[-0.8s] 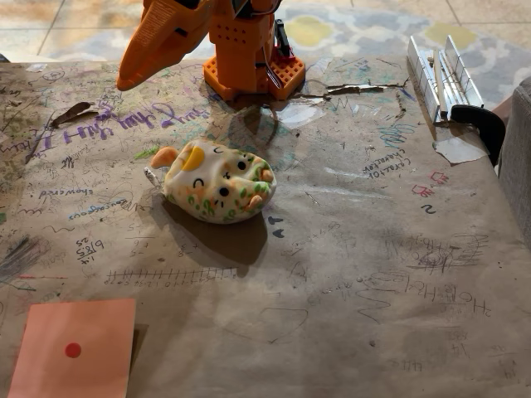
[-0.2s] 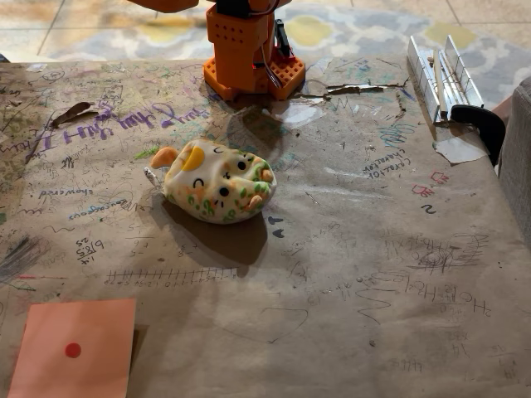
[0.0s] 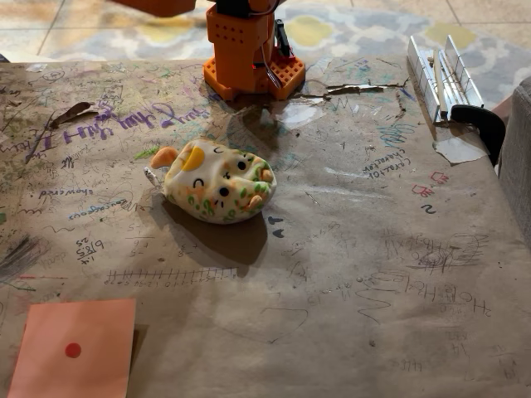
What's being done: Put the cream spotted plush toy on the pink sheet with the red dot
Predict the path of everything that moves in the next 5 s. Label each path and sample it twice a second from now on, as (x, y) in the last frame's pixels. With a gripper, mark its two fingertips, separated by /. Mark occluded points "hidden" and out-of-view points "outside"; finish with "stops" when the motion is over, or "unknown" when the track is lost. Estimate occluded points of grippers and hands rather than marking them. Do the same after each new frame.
cream spotted plush toy: (217, 181) (217, 181) (214, 173) (200, 173) hidden hidden hidden (171, 295) stops
orange robot gripper: outside (183, 187)/(265, 178) (187, 172)/(275, 161) (188, 166)/(222, 158) outside outside outside outside outside (162, 110)/(165, 115) (178, 131)/(180, 137)

